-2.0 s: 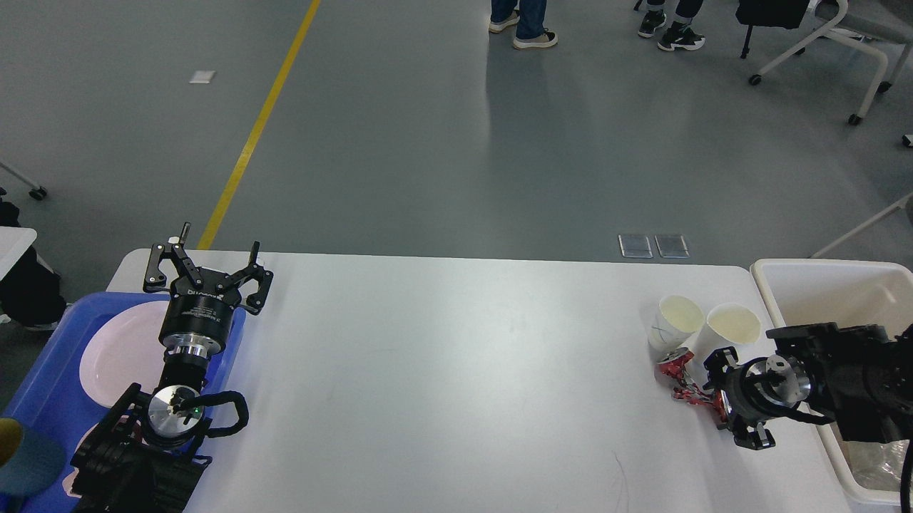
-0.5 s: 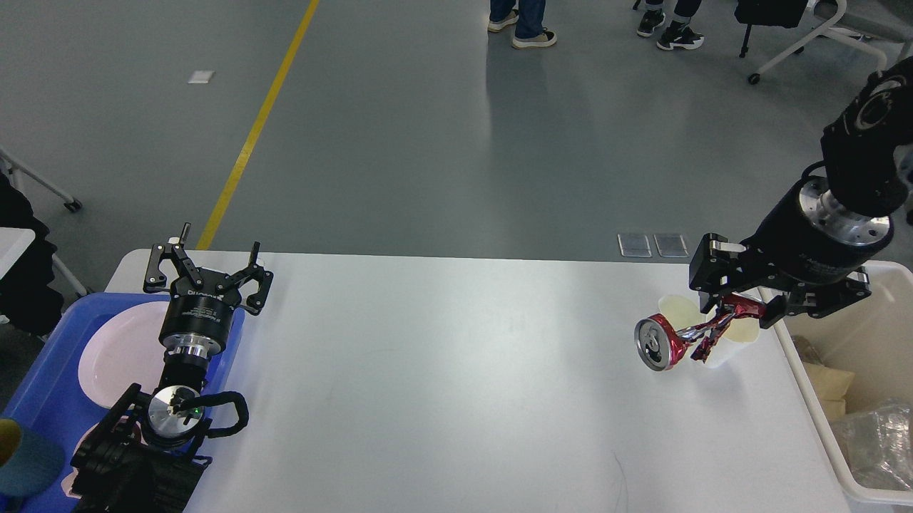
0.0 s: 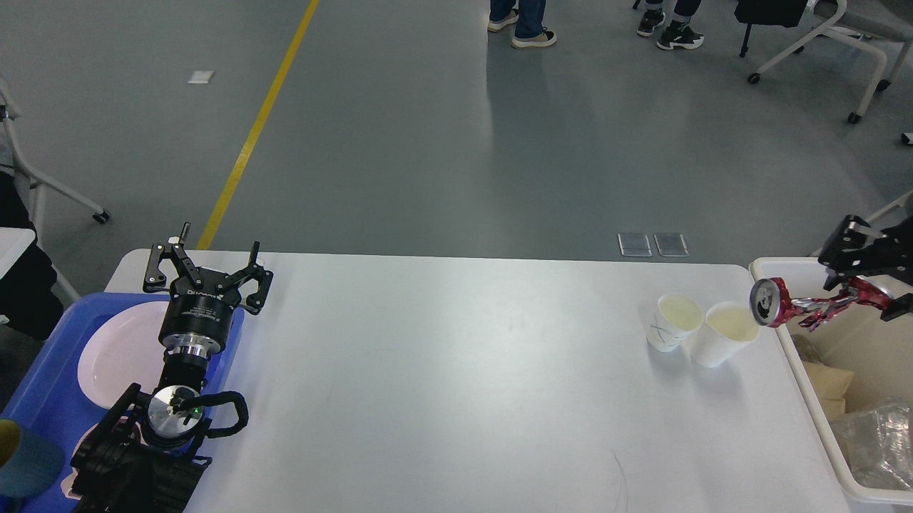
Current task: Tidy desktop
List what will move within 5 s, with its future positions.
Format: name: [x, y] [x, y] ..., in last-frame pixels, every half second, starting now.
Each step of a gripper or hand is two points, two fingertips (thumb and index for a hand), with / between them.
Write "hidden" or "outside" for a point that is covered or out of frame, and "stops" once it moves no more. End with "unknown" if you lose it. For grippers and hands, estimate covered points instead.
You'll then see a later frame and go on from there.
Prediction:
crushed red can: [819, 301] [894, 316] [900, 384] [882, 421] [872, 429] hidden hidden hidden hidden hidden hidden
robot's right gripper: [835, 301]/[835, 301] outside outside outside [912, 432]/outside [907, 409]/outside [874, 364]/outside [790, 273]/[869, 294] [675, 273]/[762, 277] [674, 296]/[766, 296] [743, 264]/[832, 278]

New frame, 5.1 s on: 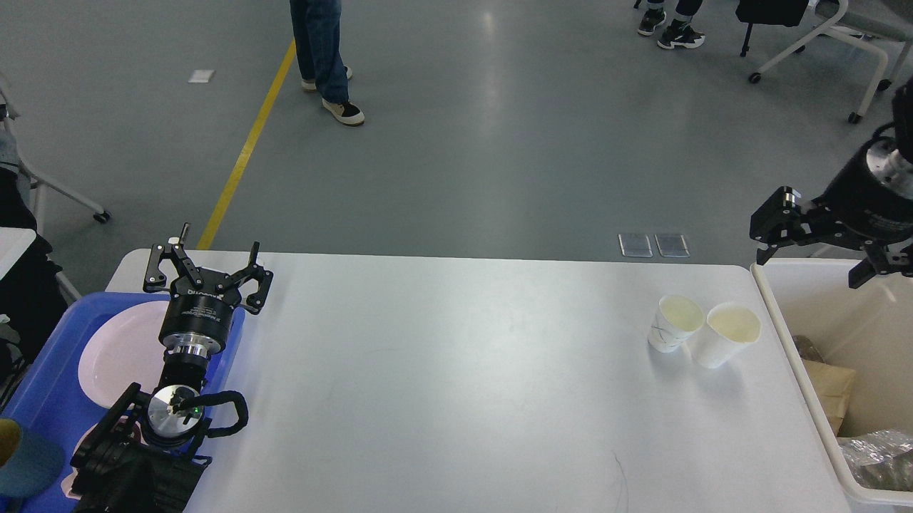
white paper cup: [725, 335] [725, 335] [725, 335] [725, 335] [729, 339] [744, 339] [809, 303] [765, 296] [858, 284] hidden hidden
robot's right gripper: [756, 263]/[843, 281] [757, 307]/[824, 334] [745, 330]/[803, 360] [746, 333]/[785, 358] [754, 353]/[754, 353] [768, 352]/[768, 352] [836, 315]/[836, 315] [794, 309]/[794, 309] [864, 295]/[864, 295] outside outside

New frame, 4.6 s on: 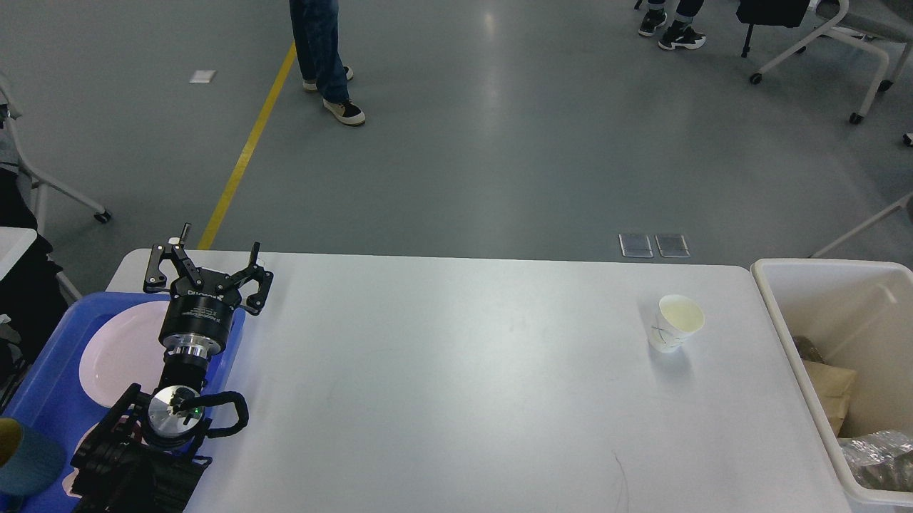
robot's right gripper: outside outside [904, 448]/outside [883, 423]/outside [880, 392]/outside [780, 286]/[864, 304] [722, 273]/[823, 274] [705, 273]/[805, 274] [703, 234]/[797, 240] [717, 229]/[790, 244] [697, 285]/[756, 307]

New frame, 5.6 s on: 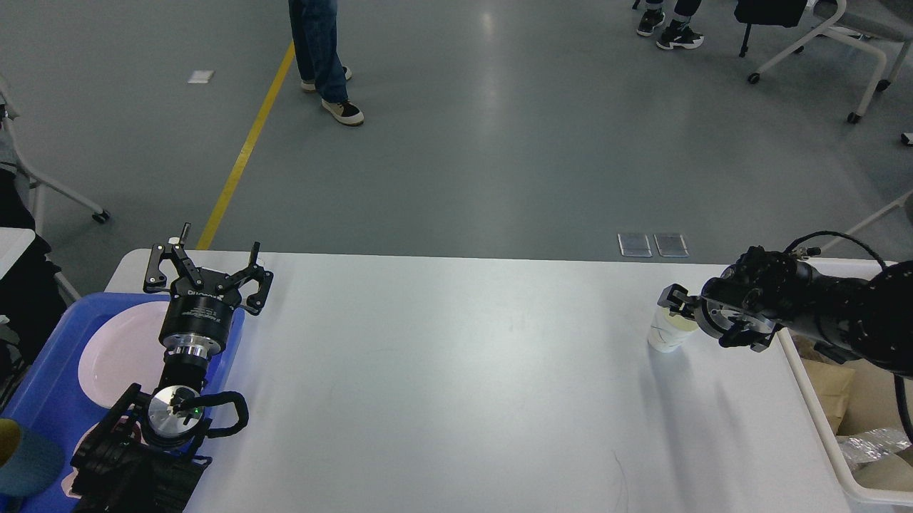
white paper cup with line pattern: [675, 323] [680, 322] [692, 321] [704, 320] [718, 276] [722, 270] [803, 254] [907, 272] hidden [899, 423] hidden
hand on the left: outside outside outside outside outside [1, 208]/[10, 210] [6, 213]/[19, 217] [20, 228]/[41, 235] outside outside [131, 180]/[136, 196]
hand on the right: outside outside outside outside outside outside outside outside outside [154, 41]/[164, 51] [269, 44]/[279, 54]
robot's right gripper: [675, 312]/[728, 336] [696, 331]/[699, 333] [693, 345]/[693, 345] [717, 334]/[717, 334] [745, 286]/[745, 286] [731, 282]/[731, 282] [830, 263]/[830, 263] outside outside [899, 420]/outside [894, 405]/outside

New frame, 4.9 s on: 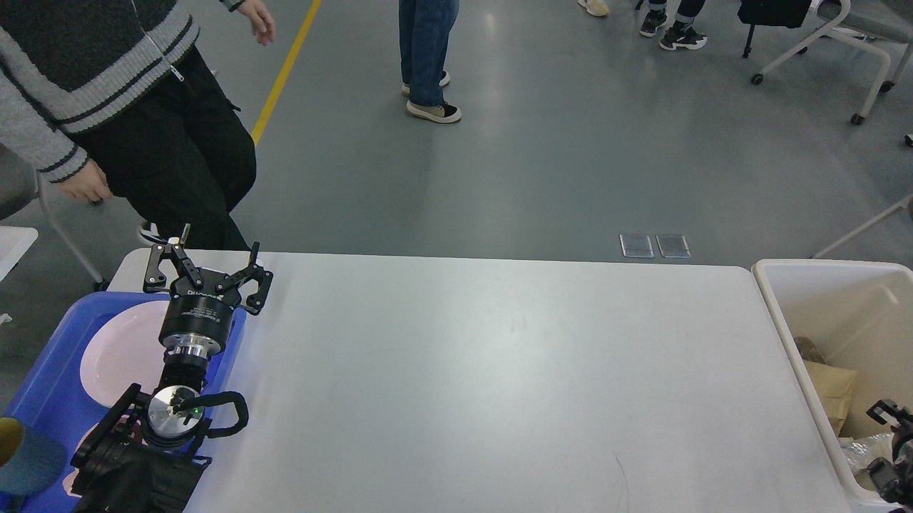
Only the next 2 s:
hand on the left: [106, 181]/[110, 198] [195, 179]/[201, 192] [185, 203]/[186, 214] [113, 285]/[109, 293] [120, 332]/[97, 333]
hand on the right: [260, 33]/[271, 41] [290, 71]/[297, 86] outside outside outside
robot's right gripper: [892, 407]/outside outside [910, 205]/[868, 256] [793, 156]/[735, 196] [779, 213]/[720, 244]

